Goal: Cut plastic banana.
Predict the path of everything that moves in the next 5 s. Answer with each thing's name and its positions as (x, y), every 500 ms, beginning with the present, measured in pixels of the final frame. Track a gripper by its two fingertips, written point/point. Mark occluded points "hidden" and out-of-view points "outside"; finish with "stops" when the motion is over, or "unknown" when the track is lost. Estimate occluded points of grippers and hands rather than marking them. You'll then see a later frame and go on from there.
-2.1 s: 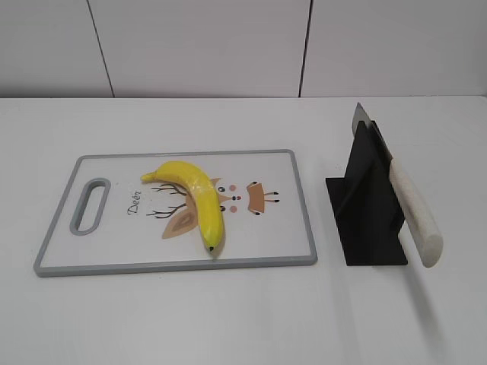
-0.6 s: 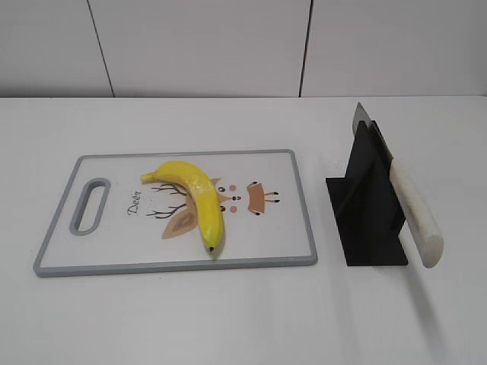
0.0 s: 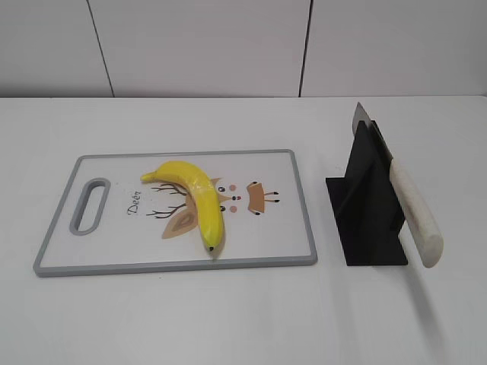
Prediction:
cleaver knife with white handle: (396, 175) (397, 175) (397, 176) (397, 175) (397, 175) (403, 154) (411, 129) (404, 89) (359, 50) (298, 70) (258, 103)
robot's left gripper: outside outside outside outside outside outside outside outside outside outside (116, 66)/(120, 101)
robot's right gripper: outside outside (425, 218)/(470, 212) (392, 231)/(437, 230) (398, 242)/(413, 243) (405, 236)/(421, 237) (425, 200)/(442, 202) (422, 145)/(437, 144) (397, 92)/(406, 85) (363, 104)/(363, 94) (321, 131)/(318, 122)

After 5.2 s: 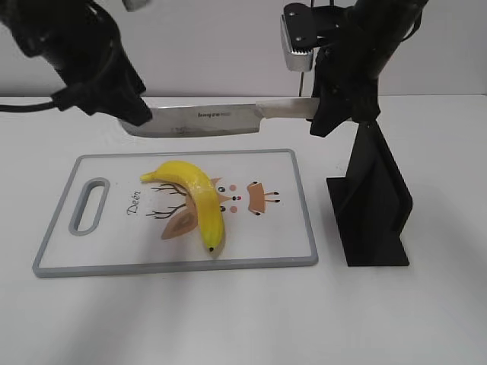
cleaver knife with white handle: (242, 116) (242, 133) (242, 150) (242, 136) (242, 122) (260, 106) (279, 90) (301, 76) (322, 122) (374, 97) (394, 116)
robot's left gripper: (153, 90)/(154, 123) (172, 136)/(172, 137) (179, 167)/(179, 167) (186, 186)/(186, 187) (167, 136)/(167, 137) (154, 104)/(154, 107) (118, 36)/(136, 79) outside/(17, 83) outside outside outside
robot's right gripper: (314, 134)/(312, 125) (310, 144)/(307, 135) (304, 161)/(301, 153) (305, 182)/(303, 174) (314, 137)/(311, 128) (316, 110)/(314, 100) (335, 116)/(334, 106) (331, 113)/(340, 109) (341, 164)/(353, 163) (381, 155)/(395, 156) (417, 178)/(433, 180)

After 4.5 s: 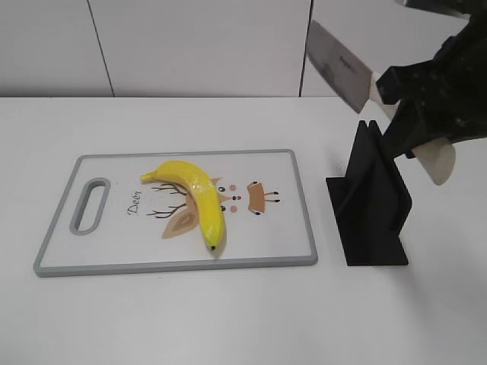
cleaver knife with white handle: (377, 96) (395, 117) (410, 130) (412, 123) (407, 130) (398, 146) (399, 157) (400, 168) (396, 173) stops
robot's right gripper: (384, 154)/(398, 154) (417, 180)/(433, 181) (412, 184)/(427, 186) (417, 179)/(433, 180) (410, 190)/(426, 190) (401, 208)/(416, 208) (399, 206)/(414, 207) (403, 220)/(421, 221) (403, 185)/(459, 184) outside outside

